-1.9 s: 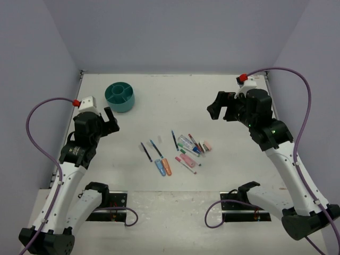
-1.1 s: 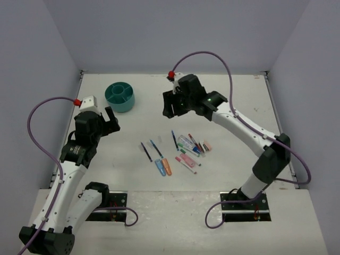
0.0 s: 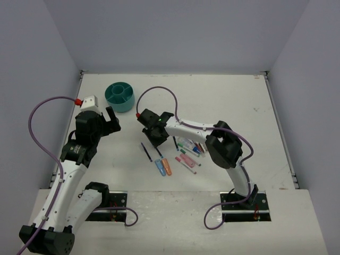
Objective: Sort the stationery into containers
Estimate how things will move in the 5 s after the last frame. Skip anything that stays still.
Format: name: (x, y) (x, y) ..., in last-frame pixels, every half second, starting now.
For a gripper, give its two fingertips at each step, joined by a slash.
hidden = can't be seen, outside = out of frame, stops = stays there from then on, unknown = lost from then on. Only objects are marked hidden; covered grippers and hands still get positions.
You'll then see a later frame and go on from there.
light blue pen: (157, 149) (157, 149) (158, 148) (167, 132) (187, 125) (194, 123) (192, 123) (191, 124) (190, 125) (184, 131) (164, 136)
clear pen cap: (150, 145) (150, 145) (150, 145) (150, 145) (150, 145) (150, 145) (150, 145) (150, 145) (150, 145) (149, 143) (150, 112)
robot's left gripper: (98, 125)/(117, 120) (98, 125)/(117, 120) (96, 126)/(115, 119) (103, 128)/(121, 121) (137, 136)/(149, 129) (147, 139)/(152, 135) (146, 140)/(151, 136) (145, 143)/(150, 140) (147, 144)/(151, 142) (149, 142)/(150, 141) (149, 105)/(149, 105)
robot's right gripper: (156, 146)/(159, 144) (156, 149)/(159, 147) (158, 148)/(159, 147) (161, 139)/(162, 138) (196, 121)/(198, 120) (194, 123)/(195, 122) (192, 123)/(193, 122) (192, 124)/(193, 124) (191, 125)/(192, 125) (185, 130)/(186, 130) (163, 138)/(163, 138)

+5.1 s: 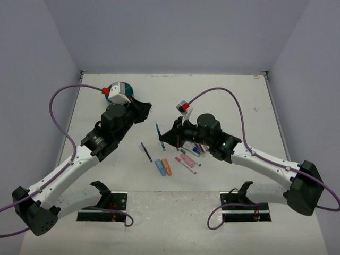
light blue pen: (160, 137) (159, 127) (159, 126) (159, 126) (159, 125) (158, 123) (156, 117) (154, 110) (155, 112) stops
clear pen cap: (150, 107) (152, 106) (152, 107) (153, 107) (155, 109) (153, 107) (151, 101) (150, 95) (150, 96) (151, 96) (152, 97)
robot's left gripper: (149, 104)/(150, 104) (150, 104)/(151, 104) (150, 103)/(150, 103) (152, 105)/(152, 105) (154, 107)/(155, 107) (154, 107)/(154, 107) (150, 102)/(152, 101) (153, 107)/(156, 107) (156, 108)/(156, 108) (151, 103)/(163, 113) (138, 89)/(153, 95)
robot's right gripper: (160, 137)/(161, 136) (158, 128)/(159, 127) (158, 130)/(159, 129) (158, 128)/(159, 127) (159, 127)/(160, 126) (159, 124)/(160, 123) (155, 118)/(156, 118) (154, 113)/(155, 112) (152, 117)/(154, 113) (151, 117)/(151, 116) (152, 117)/(153, 117)

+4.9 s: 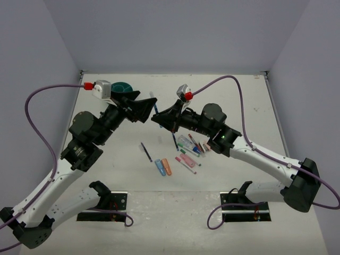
light blue pen: (157, 113) (157, 114) (158, 116) (158, 113) (152, 110) (149, 109) (161, 112) (165, 114) stops
clear pen cap: (152, 97) (152, 99) (152, 101) (152, 98) (145, 93) (142, 92) (155, 96) hidden hidden hidden hidden
robot's left gripper: (140, 91)/(156, 98) (149, 84)/(157, 86) (157, 90)/(158, 91) (158, 88)/(159, 88) (151, 83)/(152, 83) (151, 92)/(152, 92) (156, 90)/(164, 94) (167, 94)/(167, 95) (169, 92)/(169, 93) (172, 92)/(173, 93) (175, 102)/(176, 102)
robot's right gripper: (152, 117)/(153, 116) (153, 120)/(153, 119) (153, 120)/(154, 119) (154, 116)/(154, 116) (147, 111)/(148, 110) (146, 115)/(147, 114) (157, 119)/(157, 118) (160, 119)/(161, 118) (162, 117)/(163, 116) (164, 117)/(164, 116) (164, 119)/(165, 118)

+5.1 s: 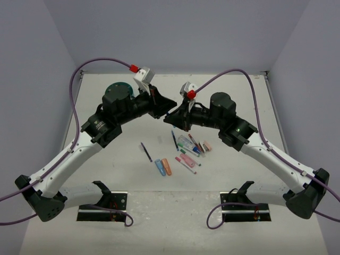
light blue pen: (168, 114) (133, 80) hidden hidden hidden hidden (121, 90) stops
dark blue pen: (175, 140) (175, 140) (175, 140) (175, 140) (175, 140) (175, 140) (175, 140) (175, 140) (174, 140) (173, 140) (188, 119)
robot's left gripper: (175, 102)/(176, 102) (141, 74)/(142, 74) (112, 63)/(114, 62) (110, 73)/(111, 72) (106, 85)/(119, 79) (99, 74)/(116, 64) (93, 96)/(111, 86) (98, 116)/(117, 109) (99, 118)/(118, 112) (105, 119)/(123, 114) (144, 125)/(161, 124)
robot's right gripper: (164, 119)/(165, 118) (173, 120)/(187, 107) (183, 116)/(200, 106) (181, 120)/(196, 109) (179, 121)/(194, 111) (176, 116)/(188, 111) (174, 131)/(179, 130) (173, 135)/(178, 133) (173, 139)/(177, 138) (173, 138)/(173, 138) (193, 107)/(193, 106)

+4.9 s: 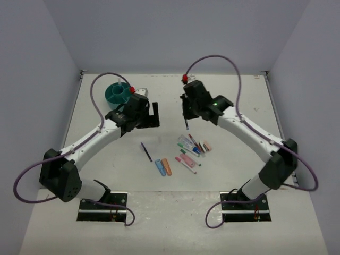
dark blue pen: (185, 117) (200, 125) (199, 125) (195, 125) (171, 140) (162, 133) (161, 129) (162, 128) (162, 125) (160, 121) (159, 118)
clear pen cap: (159, 140) (159, 140) (159, 140) (159, 140) (157, 119) (157, 110) (158, 109) (160, 111) (159, 109) (157, 105) (155, 102)
robot's left gripper: (139, 123)/(157, 122) (156, 134)/(164, 133) (156, 137)/(161, 137) (158, 138)/(159, 138) (155, 114)/(156, 113) (153, 102)/(155, 102) (157, 105)/(158, 105) (158, 108)/(159, 108) (158, 107)/(159, 107) (156, 104)/(158, 104) (159, 108)/(161, 108)
robot's right gripper: (185, 114)/(185, 114) (201, 123)/(202, 123) (199, 122)/(199, 122) (195, 123)/(195, 123) (171, 142)/(171, 142) (161, 129)/(161, 129) (160, 126)/(160, 126) (161, 125)/(162, 125) (162, 122)/(162, 122) (160, 120)/(160, 120) (158, 117)/(158, 117)

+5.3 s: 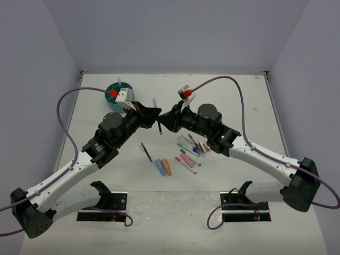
dark blue pen: (158, 119) (159, 118) (160, 118) (162, 130) (165, 135) (167, 133) (166, 125) (162, 117) (164, 118) (167, 122) (168, 124)
clear pen cap: (155, 103) (154, 102) (156, 102) (156, 118) (160, 126) (163, 125) (162, 114) (155, 104) (158, 103) (161, 107) (162, 110)
robot's left gripper: (160, 109)/(161, 109) (158, 106)/(161, 108) (146, 97)/(162, 106) (153, 96)/(159, 105) (165, 111)/(167, 117) (169, 117)/(170, 119) (167, 103)/(168, 105) (154, 89)/(155, 90) (161, 96)/(164, 100) (176, 109)/(177, 111) (173, 108)/(175, 115)
robot's right gripper: (157, 118)/(158, 117) (151, 122)/(151, 122) (153, 121)/(153, 120) (152, 139)/(152, 138) (158, 143)/(158, 142) (160, 142)/(160, 141) (160, 129)/(160, 128) (153, 115)/(153, 114) (156, 125)/(156, 124) (161, 129)/(161, 128) (161, 129)/(161, 127)

